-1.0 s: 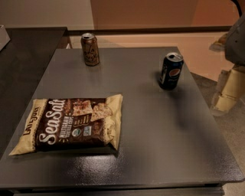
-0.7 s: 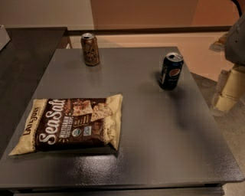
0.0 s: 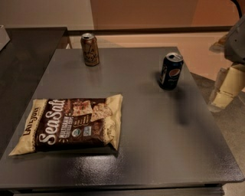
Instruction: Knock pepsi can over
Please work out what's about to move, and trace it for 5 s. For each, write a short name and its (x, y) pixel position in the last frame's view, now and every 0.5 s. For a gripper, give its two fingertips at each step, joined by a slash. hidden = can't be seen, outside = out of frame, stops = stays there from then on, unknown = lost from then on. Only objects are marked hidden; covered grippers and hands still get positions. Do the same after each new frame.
blue Pepsi can: (171, 72) (171, 72) (171, 72) (171, 72) (171, 72) (171, 71) (171, 71) (171, 70) (172, 67) stops
robot gripper: (212, 108)/(211, 49) (202, 96)/(208, 46) (192, 84)/(204, 43) (185, 81)/(197, 44) (177, 79)/(189, 45) (171, 76)/(182, 47) (169, 74)/(177, 52) (167, 71)/(174, 54) (168, 69)/(175, 52) (166, 67)/(169, 53) (166, 68)/(168, 54)

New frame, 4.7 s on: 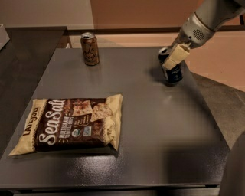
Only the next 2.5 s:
blue Pepsi can: (170, 65) (172, 66) (173, 66) (170, 70) (166, 76) (162, 80)
robot gripper: (165, 67)/(168, 53) (166, 69)/(168, 55) (167, 70)/(168, 56) (165, 76)/(166, 62) (164, 85)/(165, 67) (163, 91)/(164, 70)

